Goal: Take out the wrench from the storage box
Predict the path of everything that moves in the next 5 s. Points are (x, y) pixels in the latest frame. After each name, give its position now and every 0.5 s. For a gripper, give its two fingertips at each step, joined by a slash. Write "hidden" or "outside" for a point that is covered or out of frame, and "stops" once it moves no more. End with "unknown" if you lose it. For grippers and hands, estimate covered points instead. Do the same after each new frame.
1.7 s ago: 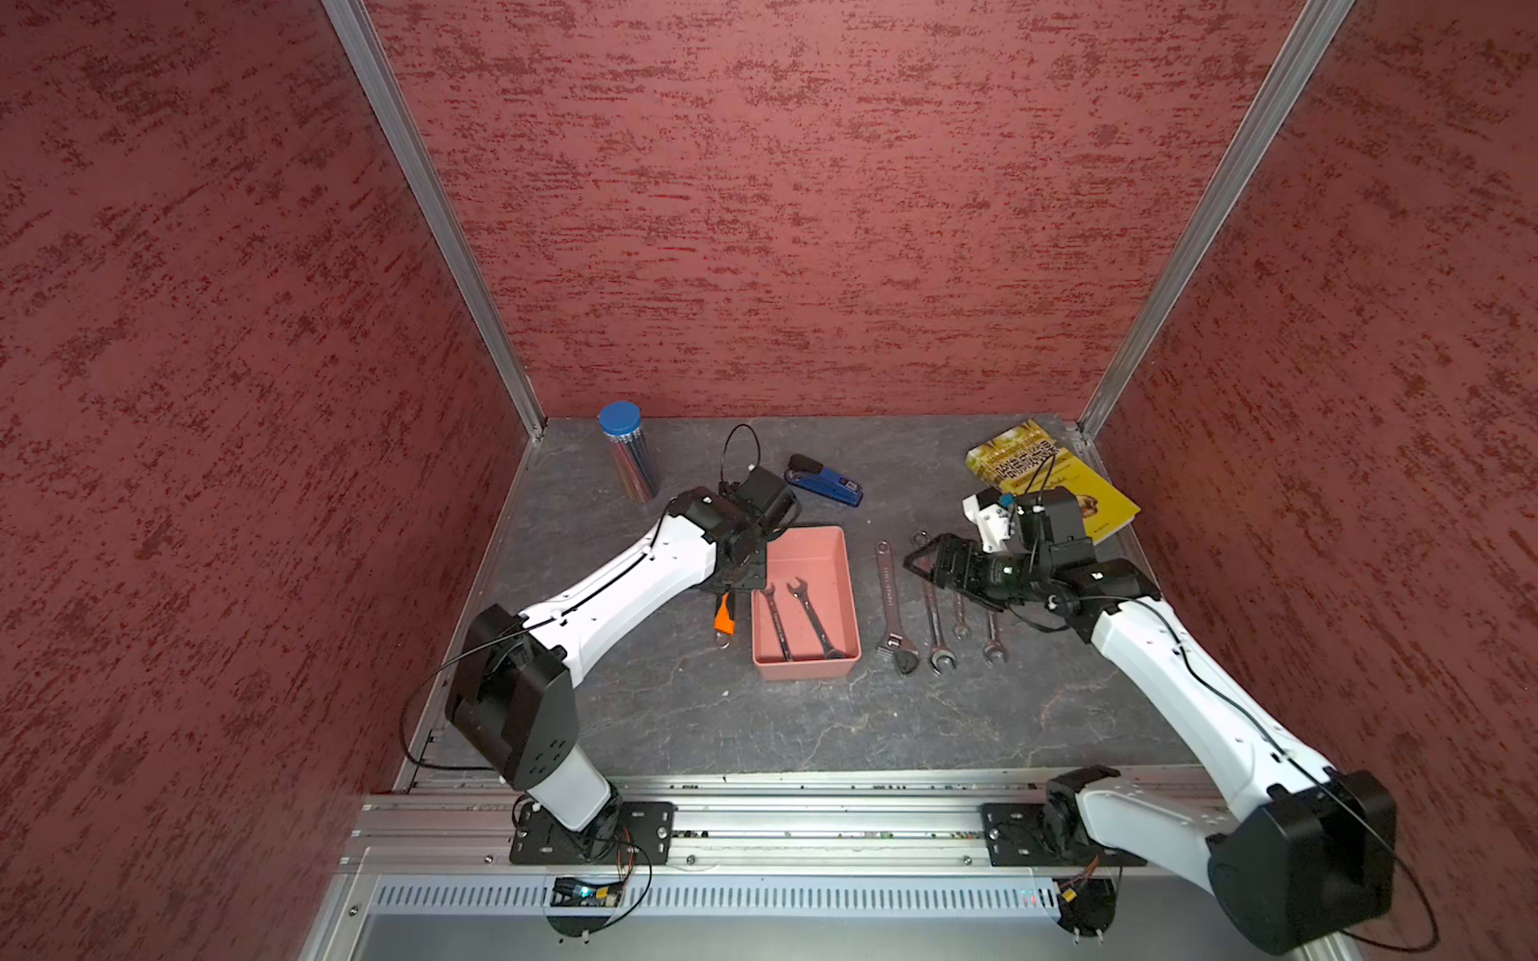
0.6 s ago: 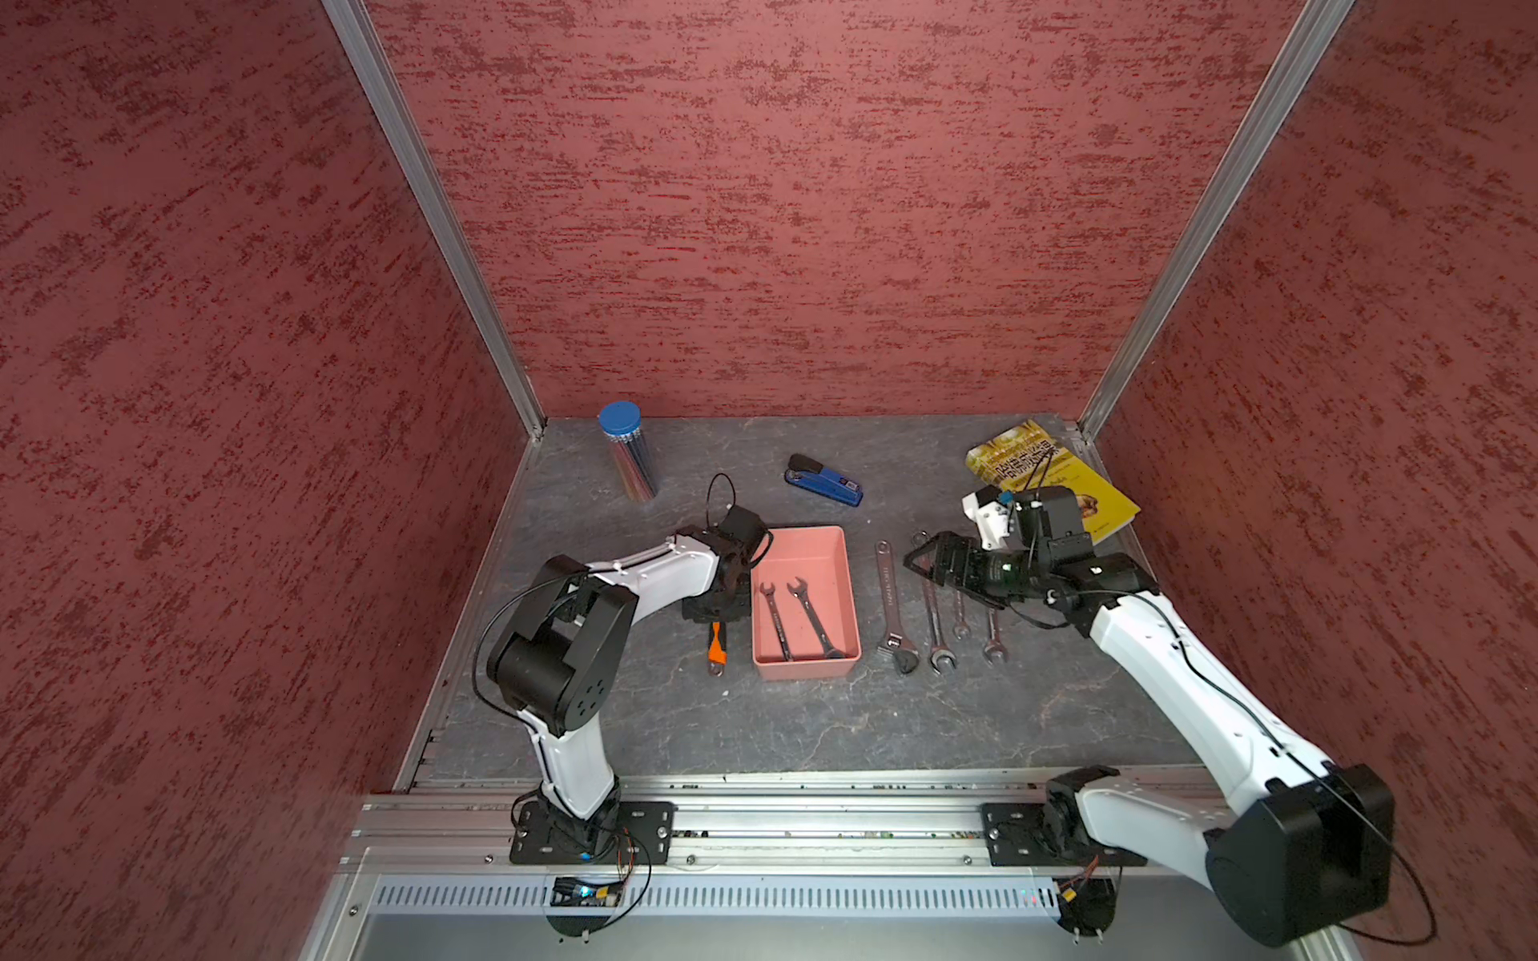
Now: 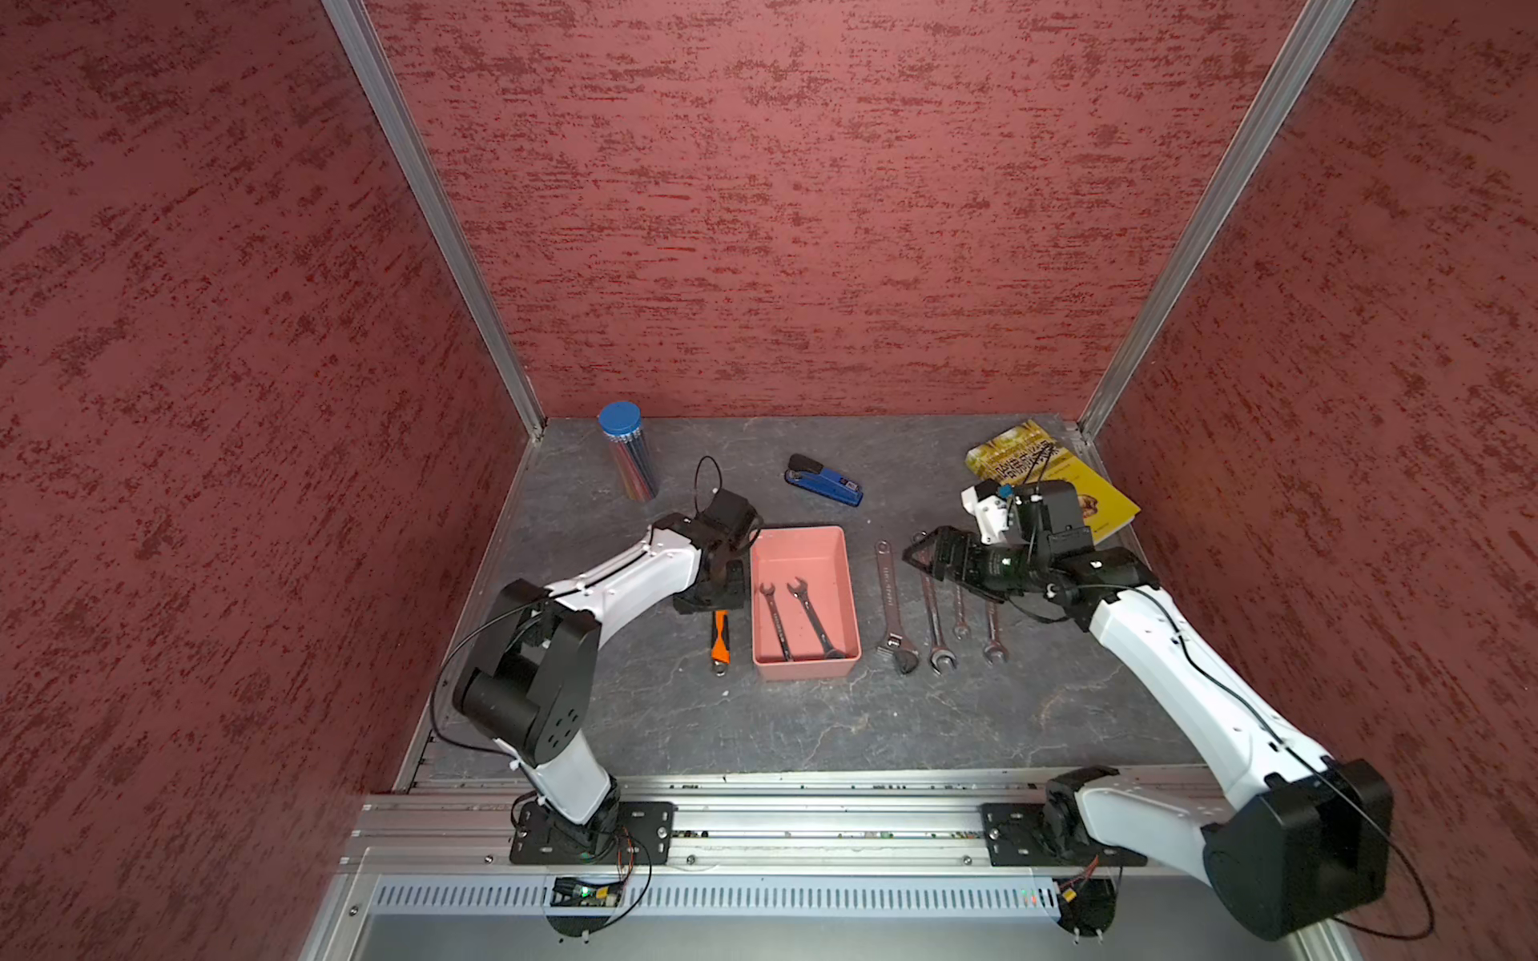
robot's left gripper: (700, 602)/(731, 600) (771, 589)/(807, 585) (796, 608)/(822, 601) (802, 612)/(819, 607) (802, 613)/(810, 610) (805, 602)/(808, 602) (798, 608)/(817, 603) (804, 635)/(823, 630) (817, 618)/(825, 616) (811, 606)/(817, 605) (794, 610)/(807, 608)

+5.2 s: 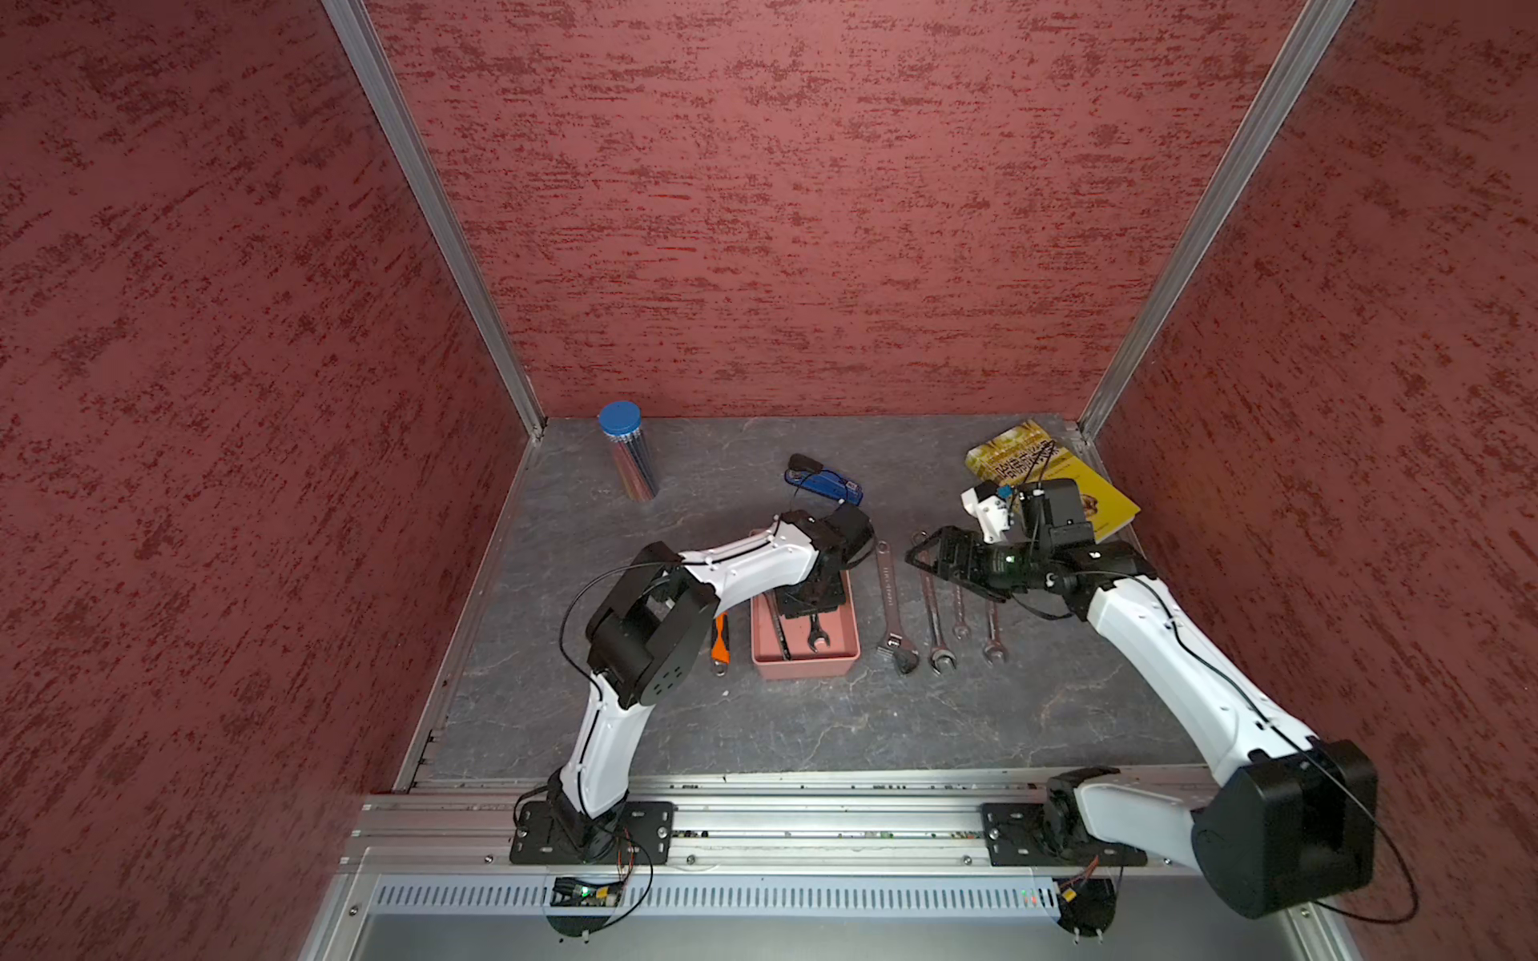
silver open-end wrench: (812, 608) (812, 608) (807, 610) (805, 611) (800, 614) (798, 600) (789, 585) (728, 596) (699, 618) stops
robot's left gripper: (795, 608)/(816, 605) (799, 609)/(822, 605) (797, 610)/(813, 609) (797, 613)/(806, 613) (791, 615)/(799, 615) (791, 599)/(799, 599) (783, 581)/(791, 581) (717, 591)/(726, 590) (682, 615)/(690, 615) (689, 622)/(697, 621) (684, 627)/(700, 623)

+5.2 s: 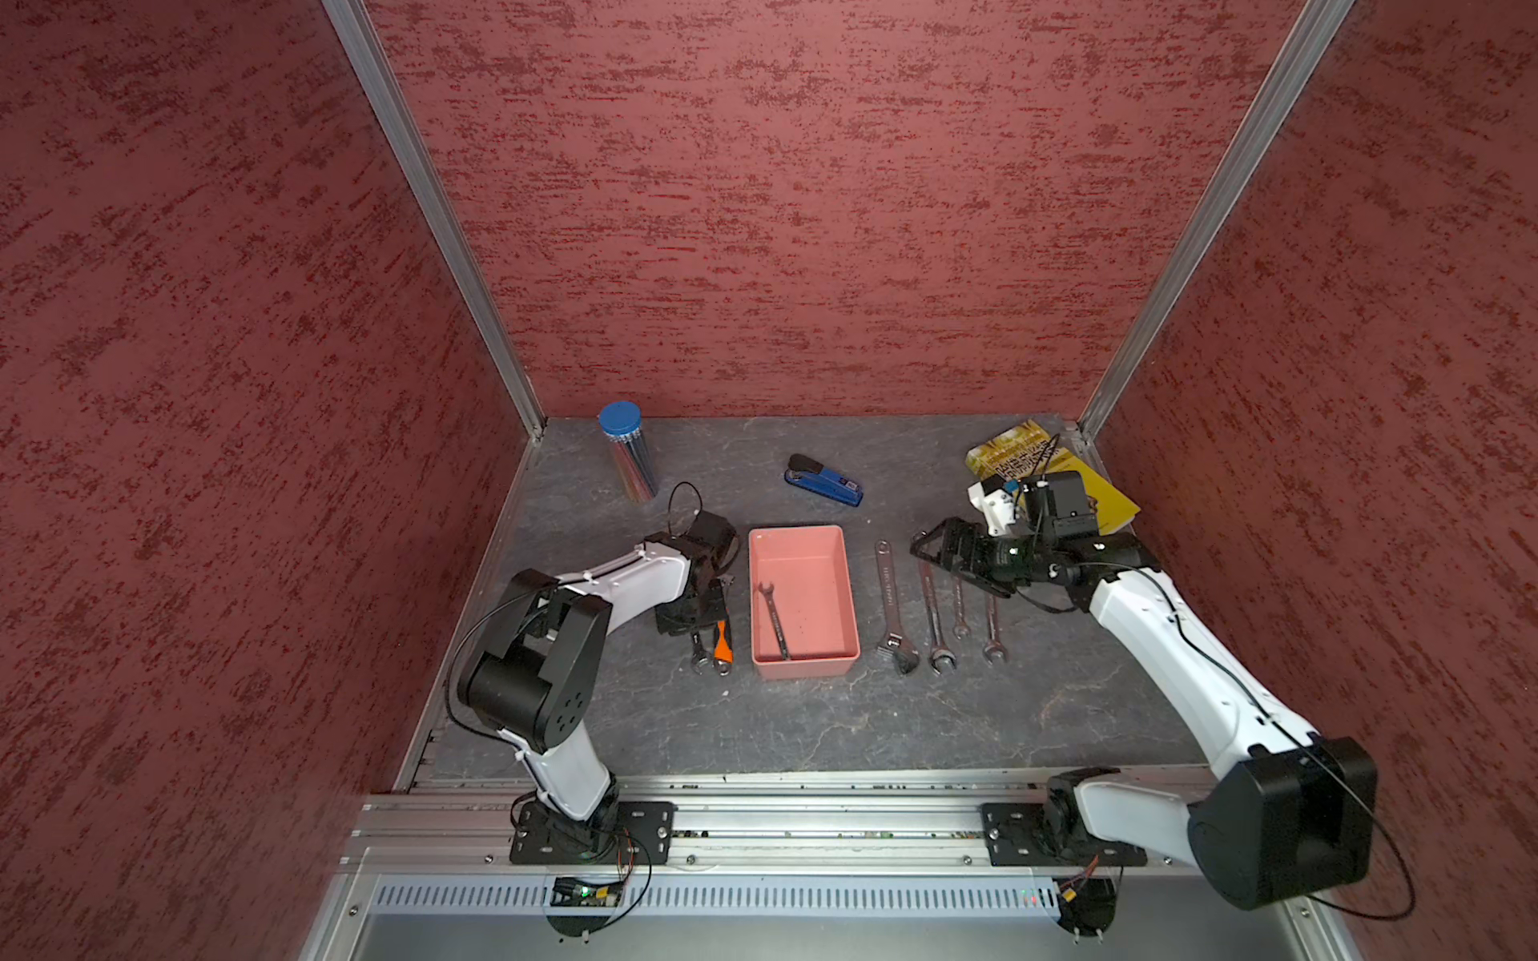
robot's left gripper: (687, 626)/(699, 623) (686, 625)/(694, 624) (674, 620)/(697, 619) (770, 589)/(798, 583) (772, 612)/(797, 606) (772, 618)/(795, 611) (788, 608)/(808, 603) (794, 608)/(814, 606) (800, 613)/(806, 612) (796, 613)/(802, 613) (795, 593)/(801, 593)

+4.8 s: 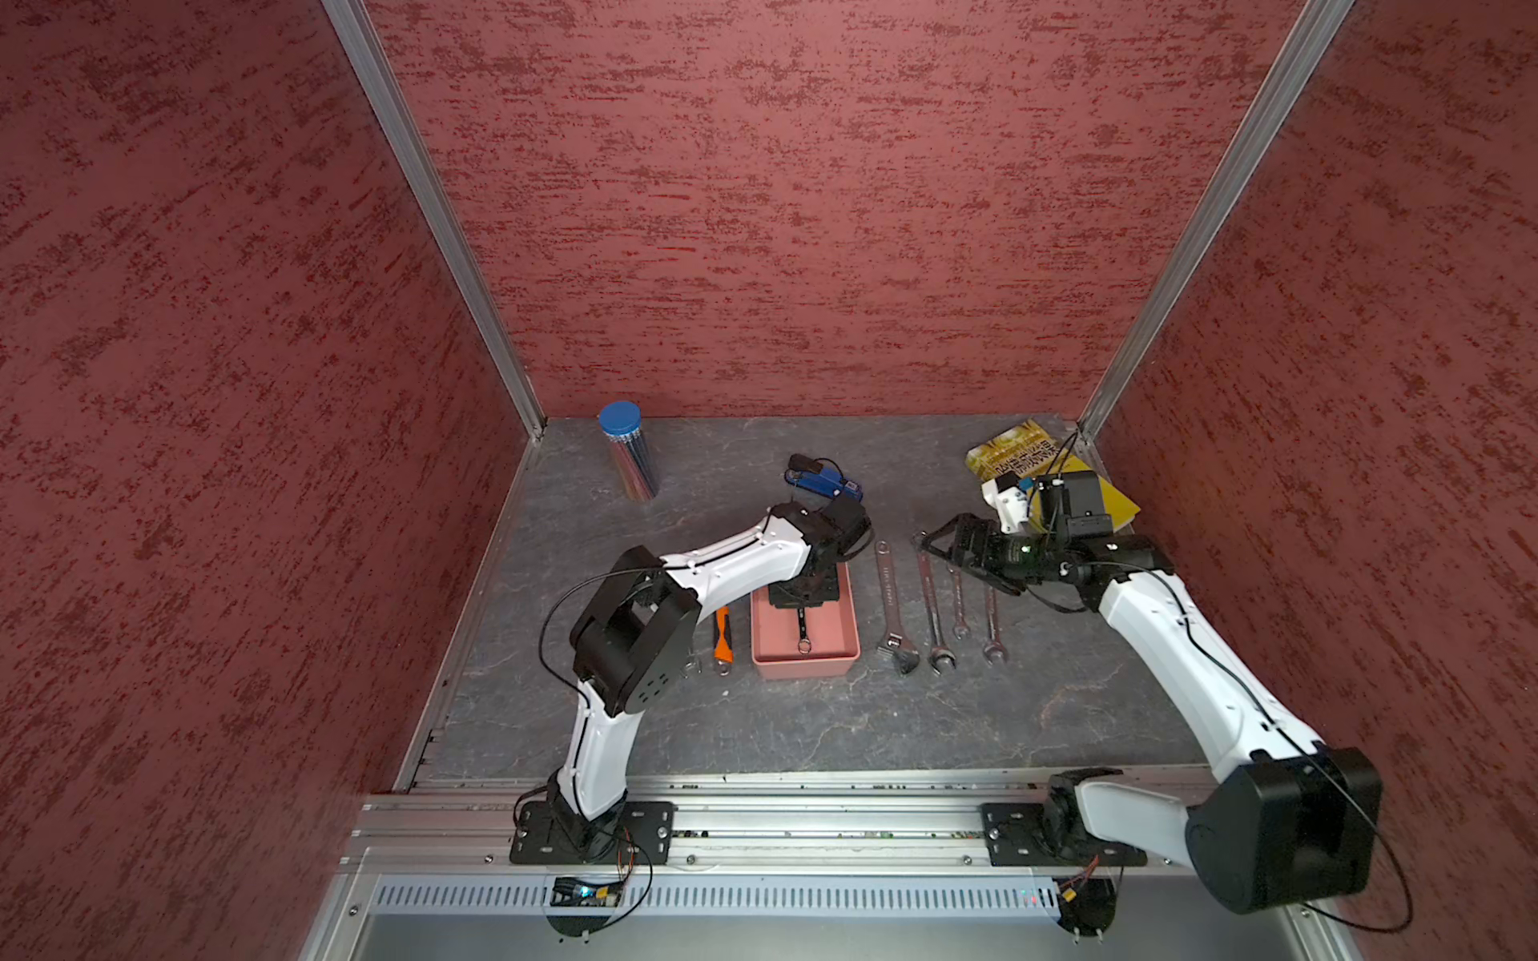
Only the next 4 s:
slim silver combination wrench: (800, 610) (793, 603) (776, 589) (693, 621) (660, 635) stops
robot's left gripper: (797, 598)/(803, 598) (788, 592)/(794, 592) (770, 575)/(777, 574) (683, 607)/(690, 606) (654, 629)/(661, 628) (652, 630)/(661, 629) (629, 578)/(680, 572) (593, 575)/(649, 562) (580, 573)/(636, 559)
robot's right gripper: (924, 543)/(962, 565) (923, 542)/(961, 564) (922, 540)/(959, 563) (922, 541)/(959, 563) (922, 541)/(959, 564) (921, 541)/(959, 565) (928, 529)/(966, 550) (1009, 531)/(1060, 554) (1017, 544)/(1072, 560)

